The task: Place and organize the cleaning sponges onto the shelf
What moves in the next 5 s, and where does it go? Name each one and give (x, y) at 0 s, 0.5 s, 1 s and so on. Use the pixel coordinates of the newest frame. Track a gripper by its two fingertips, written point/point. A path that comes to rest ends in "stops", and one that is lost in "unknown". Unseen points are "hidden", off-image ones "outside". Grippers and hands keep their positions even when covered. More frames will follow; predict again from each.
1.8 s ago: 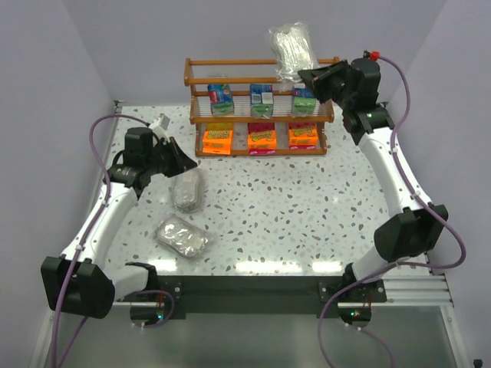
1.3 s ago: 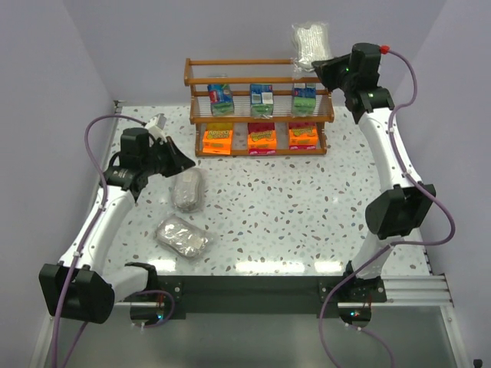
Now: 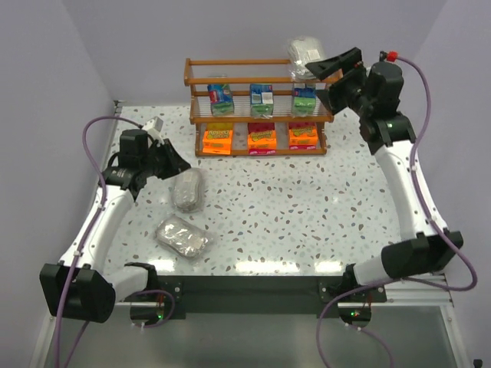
plastic-wrapped silver sponge pack: (187, 189) (187, 189) (188, 189) (190, 186) (194, 168) (200, 111) (202, 62) (206, 57) (208, 55) (210, 57) (213, 58)
plastic-wrapped silver sponge pack: (183, 237) (182, 243) (182, 248) stops
robot's left gripper: (186, 166)/(190, 165) (177, 219)/(193, 203) (180, 217)/(189, 198) (184, 206)/(188, 195) (183, 191)/(183, 191) (188, 121)/(188, 121) (194, 77)/(194, 76) (199, 64)/(199, 64) (205, 72)/(205, 70) (204, 75)/(204, 68) (204, 70)/(203, 57)
robot's right gripper: (306, 66)/(315, 91) (273, 170)/(293, 182) (274, 172)/(295, 182) (274, 174)/(295, 185) (275, 177)/(296, 187) (277, 183)/(298, 194) stops

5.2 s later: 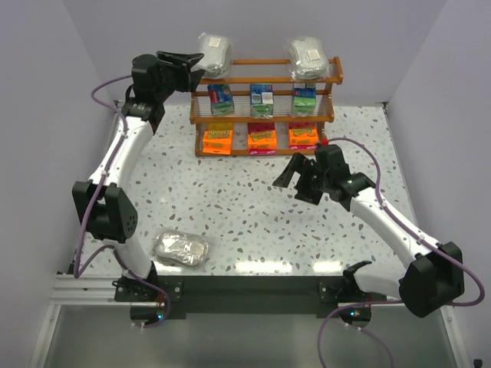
plastic-wrapped silver sponge pack: (182, 248) (182, 248) (182, 248) (182, 248) (184, 242) (204, 212) (231, 114) (256, 56) (261, 50) (263, 55) (263, 57)
robot's left gripper: (203, 70)/(202, 55) (178, 90)/(180, 76) (164, 142)/(171, 132) (160, 149)/(168, 140) (158, 152)/(167, 144) (157, 150)/(167, 142) (154, 142)/(164, 134) stops
robot's right gripper: (274, 184)/(295, 195) (266, 195)/(287, 204) (215, 237)/(238, 236) (192, 254)/(214, 254) (196, 249)/(201, 250) (220, 222)/(220, 222) (251, 134)/(251, 134) (263, 71)/(263, 71) (259, 69)/(259, 69) (261, 70)/(261, 73) (255, 57)/(260, 74)

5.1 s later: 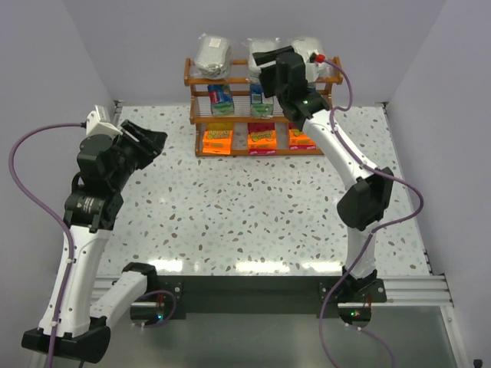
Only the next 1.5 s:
robot's left gripper: (154, 141)/(165, 133) (156, 141)/(178, 127) (180, 140)/(204, 131) (181, 140)/(205, 131)
robot's right gripper: (255, 54)/(261, 75) (258, 90)/(271, 109) (299, 178)/(319, 189) (334, 211)/(356, 222)

